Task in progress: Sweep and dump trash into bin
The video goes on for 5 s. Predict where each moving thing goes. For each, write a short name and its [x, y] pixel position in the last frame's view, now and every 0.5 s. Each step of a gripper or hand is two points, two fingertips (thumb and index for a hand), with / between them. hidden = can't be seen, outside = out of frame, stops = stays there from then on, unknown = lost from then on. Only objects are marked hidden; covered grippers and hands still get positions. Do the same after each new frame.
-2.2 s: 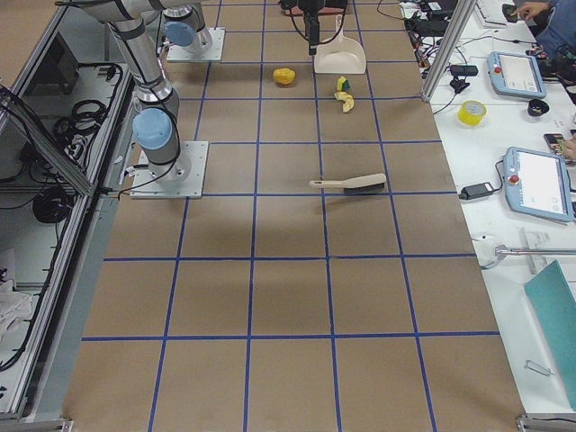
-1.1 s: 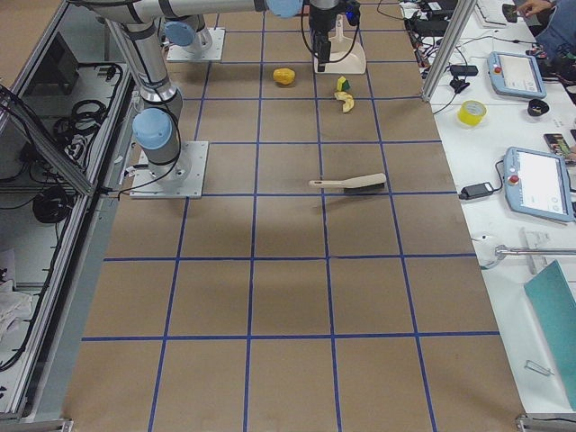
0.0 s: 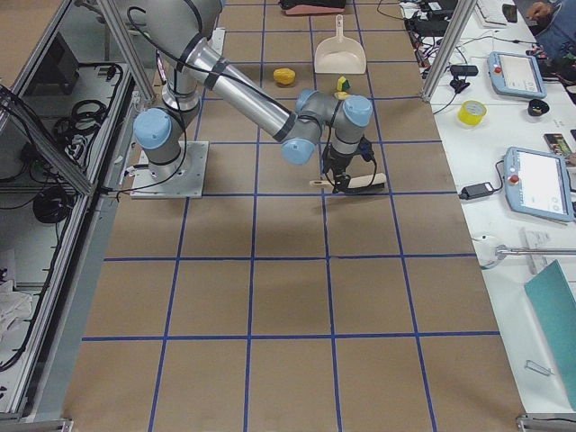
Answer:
beige hand brush with black bristles: [356, 184] [356, 184] [359, 177] [358, 155] [356, 129] [355, 102] [342, 82] [338, 71] [336, 63] [334, 55] [328, 61]
yellow-green sponge piece: [343, 84] [343, 84] [343, 84] [343, 84] [343, 84] [343, 84] [342, 68] [341, 59] [341, 50] [340, 42] [342, 43]
pale yellow curved bread piece: [346, 101] [346, 101] hidden hidden hidden [343, 96] [333, 72] hidden hidden hidden hidden
robot's left gripper: outside outside outside outside outside outside [343, 0]/[332, 7] [347, 11]/[333, 17] [349, 16]/[335, 22] [351, 20]/[335, 24] [350, 24]/[334, 27]
robot's right gripper: [326, 173]/[335, 191] [322, 183]/[327, 194] [324, 184]/[326, 190] [334, 153]/[336, 158] [337, 118]/[338, 123] [326, 99]/[327, 103] [315, 79]/[315, 84] [308, 55]/[307, 60] [308, 45]/[307, 50] [304, 50]/[303, 54] [294, 58]/[293, 62]

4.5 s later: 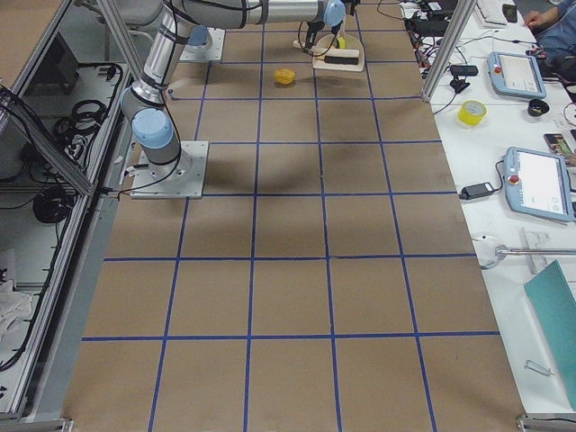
beige hand brush with black bristles: [334, 55] [329, 61] [323, 67] [318, 73] [318, 74] [318, 74] [318, 74] [319, 74] [310, 81] [302, 79] [293, 69]
beige dustpan: [339, 51] [342, 51] [344, 50] [346, 50] [333, 49] [318, 49] [304, 53] [290, 56] stops
yellow-green sponge piece: [340, 42] [342, 43] [343, 43] [345, 43] [335, 43] [324, 44] [310, 47] [297, 50] stops
pale yellow curved bread piece: hidden hidden hidden [338, 56] [333, 56] [326, 57] [314, 60] [302, 63] [301, 64] hidden hidden
human hand on the left: [531, 23]/[524, 23] [531, 23]/[524, 22] [531, 23]/[523, 21] [531, 23]/[523, 21] [531, 23]/[523, 21] [530, 22]/[522, 20] [528, 20]/[519, 16] [525, 17]/[517, 13] [522, 17]/[511, 13] stops
robot's left gripper: [350, 20]/[335, 24] [351, 24]/[334, 27] [346, 28]/[330, 29] [340, 30]/[333, 31] [331, 27]/[324, 27] [312, 26]/[306, 26] [297, 29]/[290, 29] [291, 34]/[285, 34] stops
robot's right gripper: [304, 50]/[303, 54] [294, 58]/[293, 62] [289, 65]/[288, 69] [289, 66]/[288, 70] [289, 66]/[288, 70] [289, 66]/[288, 70] [289, 66]/[288, 70] [289, 67]/[289, 71] [285, 71]/[284, 75] [264, 72]/[263, 75] [256, 59]/[254, 63]

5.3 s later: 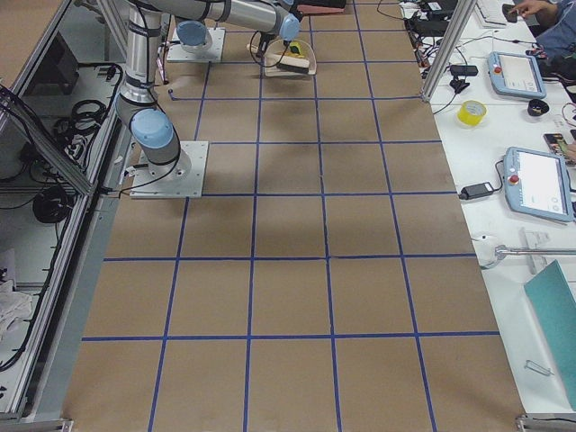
beige hand brush with black bristles: [287, 62] [296, 58] [320, 69] [340, 107] [359, 154] [362, 173] [361, 183] stops
beige dustpan: [291, 57] [291, 57] [291, 57] [291, 57] [291, 57] [291, 56] [291, 55] [296, 52] [301, 48] [306, 45] hidden
yellow-orange lumpy toy food: hidden [288, 59] [289, 60] [290, 61] [291, 62] [291, 62] [292, 62] [297, 58] [301, 53] [306, 50] hidden
robot's left gripper: [290, 36]/[284, 36] [290, 36]/[284, 36] [290, 36]/[284, 36] [291, 36]/[284, 36] [291, 36]/[284, 36] [291, 36]/[284, 36] [291, 35]/[285, 36] [293, 35]/[287, 35] [296, 33]/[290, 34] [302, 18]/[296, 19] outside
robot's right gripper: [260, 51]/[259, 56] [270, 52]/[269, 56] [284, 62]/[283, 67] [317, 101]/[317, 106] [328, 152]/[328, 158] [328, 175]/[328, 180] [326, 179]/[327, 185] [330, 167]/[332, 185] [328, 128]/[330, 149] [312, 82]/[311, 102] [304, 53]/[301, 71]

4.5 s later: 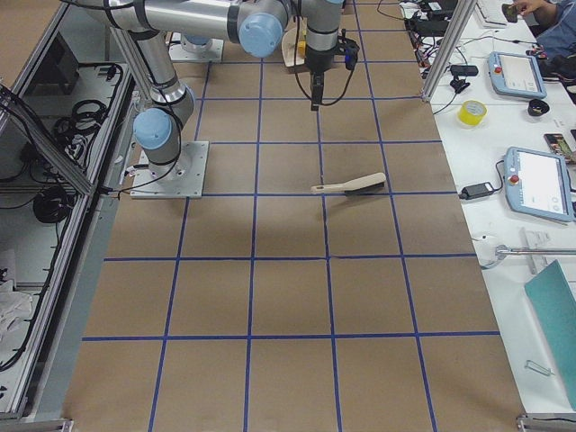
human hand on the right: outside outside outside [561, 153]/[552, 144] [564, 154]/[558, 145] [562, 151]/[557, 139] [559, 147]/[553, 133] [557, 146]/[551, 129] [558, 148]/[551, 134] [560, 150]/[551, 138] [559, 150]/[550, 139]
robot's left gripper: [302, 19]/[296, 21] outside outside outside outside outside outside outside outside stops
robot's right gripper: [312, 83]/[312, 103] [303, 53]/[300, 72] [315, 53]/[313, 71] stops

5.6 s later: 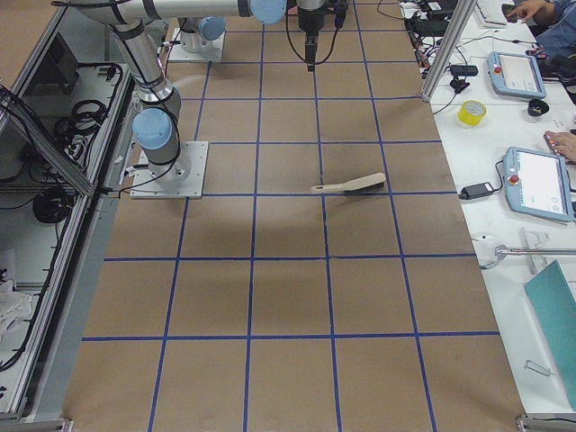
beige dustpan: hidden hidden [340, 5] [344, 15] [349, 28] [354, 39] [357, 42] [361, 46] [354, 48] [346, 50] [339, 52]
human hand on the right: [555, 147]/[548, 134] [561, 151]/[555, 140] [560, 150]/[551, 140] [561, 151]/[553, 141] [563, 152]/[556, 142] [563, 155]/[555, 146] [565, 158]/[560, 149] [568, 160]/[564, 152] outside outside outside
robot's left gripper: outside outside outside [337, 4]/[330, 5] [343, 16]/[336, 18] [347, 25]/[341, 26] [350, 29]/[343, 30] [352, 30]/[346, 32] [347, 33]/[340, 33] [339, 33]/[333, 33] [336, 35]/[330, 35]
robot's right gripper: [314, 53]/[311, 71] [314, 53]/[311, 71] [314, 53]/[311, 71] [314, 53]/[311, 71] [314, 53]/[311, 71] [314, 53]/[311, 70] [314, 53]/[311, 70] [314, 53]/[311, 70] [313, 52]/[311, 69] [310, 43]/[309, 61] [307, 40]/[306, 59]

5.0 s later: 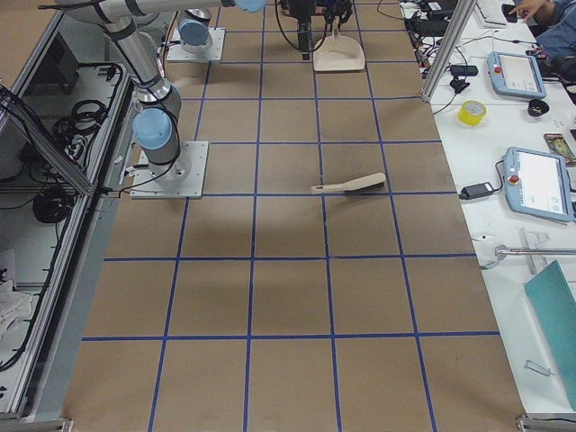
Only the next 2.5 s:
robot's left gripper: [336, 35]/[329, 35] [342, 32]/[325, 32] [343, 16]/[325, 17] outside outside outside

